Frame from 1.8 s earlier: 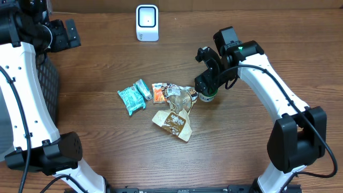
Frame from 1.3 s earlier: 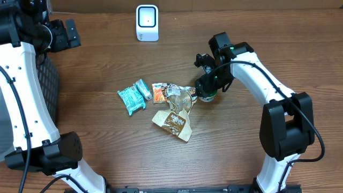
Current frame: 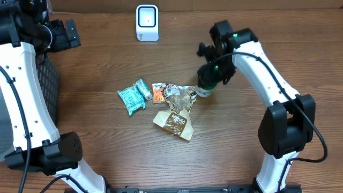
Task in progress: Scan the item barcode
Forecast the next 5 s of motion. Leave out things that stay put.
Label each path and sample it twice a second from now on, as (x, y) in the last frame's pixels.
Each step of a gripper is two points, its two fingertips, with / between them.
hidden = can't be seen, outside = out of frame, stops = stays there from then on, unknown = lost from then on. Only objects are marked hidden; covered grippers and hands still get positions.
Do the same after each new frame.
white jar with green lid: (205, 88) (179, 72) (167, 68) (172, 58) (163, 18) hidden hidden (145, 2) (176, 4) (215, 5) (233, 52)
robot's right gripper: (200, 85)/(212, 79) (179, 70)/(189, 66) (172, 66)/(176, 65) (173, 57)/(182, 56) (170, 24)/(185, 19) (149, 5)/outside (145, 11)/outside (144, 13)/(150, 0) (150, 18)/(158, 5) (211, 21)/(229, 17) (234, 59)/(250, 61)

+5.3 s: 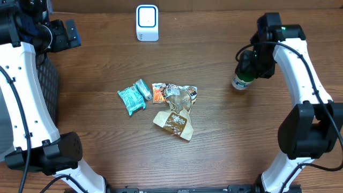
white jar with green lid: (243, 80) (255, 80) (256, 83) stops
brown and clear snack pouch: (176, 110) (176, 110) (176, 110) (176, 110) (176, 110) (176, 110) (176, 111) (174, 111) (176, 105) (181, 97) (183, 99)
robot's right gripper: (239, 73)/(253, 75) (250, 74)/(264, 77) (251, 78)/(265, 80) (249, 78)/(268, 83) (239, 55)/(260, 62) (196, 82)/(210, 85) (181, 102)/(182, 102) (177, 110)/(179, 110) (188, 90)/(195, 91) (185, 86)/(189, 86) (180, 108)/(181, 108)

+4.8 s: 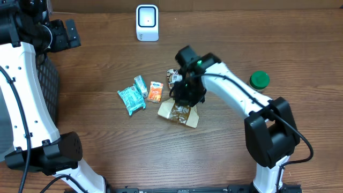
brown and clear snack pouch: (181, 98) (185, 100) (188, 98) (187, 97) (187, 97) (185, 97) (183, 97) (182, 95) (186, 90) (191, 81) (190, 75)
robot's right gripper: (179, 106)/(180, 106) (178, 110)/(184, 110) (181, 89)/(193, 91) (195, 86)/(208, 89) (194, 98)/(207, 101) (189, 102)/(199, 105) (189, 102)/(195, 105) (191, 104)/(191, 104) (196, 96)/(197, 96) (201, 89)/(201, 89) (199, 86)/(199, 86)

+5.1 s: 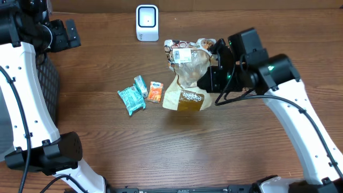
white jar with green lid: hidden (257, 83) (257, 83) (257, 83) (257, 83) (257, 83) (257, 83) (257, 83) (257, 83) (263, 83) (269, 83)
brown and clear snack pouch: (189, 75) (185, 16) (192, 1) (183, 2) (174, 3) (174, 3) (177, 3) (210, 11) (230, 47) (237, 62) (243, 77)
robot's right gripper: (200, 85)/(200, 85) (196, 22)/(196, 22) outside (178, 2)/(178, 2) (170, 7)/(170, 6) (170, 7)/(170, 6) (174, 6)/(174, 6) (220, 15)/(220, 15) (239, 58)/(240, 58) (247, 85)/(247, 85) (251, 88)/(259, 87)

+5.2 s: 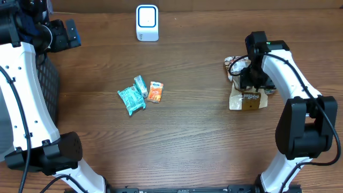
small orange packet: (155, 92) (155, 92) (155, 92) (155, 92) (162, 92) (168, 93) (171, 86) (171, 86) (171, 86) (169, 86) (166, 86)
robot's right gripper: (247, 88)/(266, 88) (220, 62)/(234, 64) (170, 83)/(170, 83) (154, 96)/(154, 96) (168, 96)/(169, 96) (157, 94)/(159, 94) (174, 101)/(176, 101) (179, 72)/(181, 73) (196, 80)/(198, 81) (176, 81)/(176, 81) (174, 80)/(180, 80)

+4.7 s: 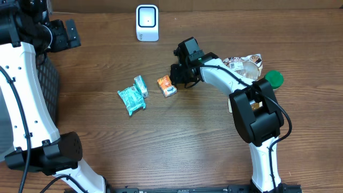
small orange packet: (167, 86) (166, 86) (165, 88) (168, 84) (185, 59) (192, 40) (194, 41) (197, 43) (183, 43) hidden (149, 9)
robot's right gripper: (171, 80)/(173, 80) (175, 80)/(182, 79) (166, 94)/(172, 93) (171, 97)/(171, 97) (193, 60)/(193, 60) (194, 52)/(194, 52) (199, 54)/(199, 54) (199, 57)/(199, 57) (186, 52)/(186, 52) (164, 9)/(164, 9) (157, 14)/(157, 14)

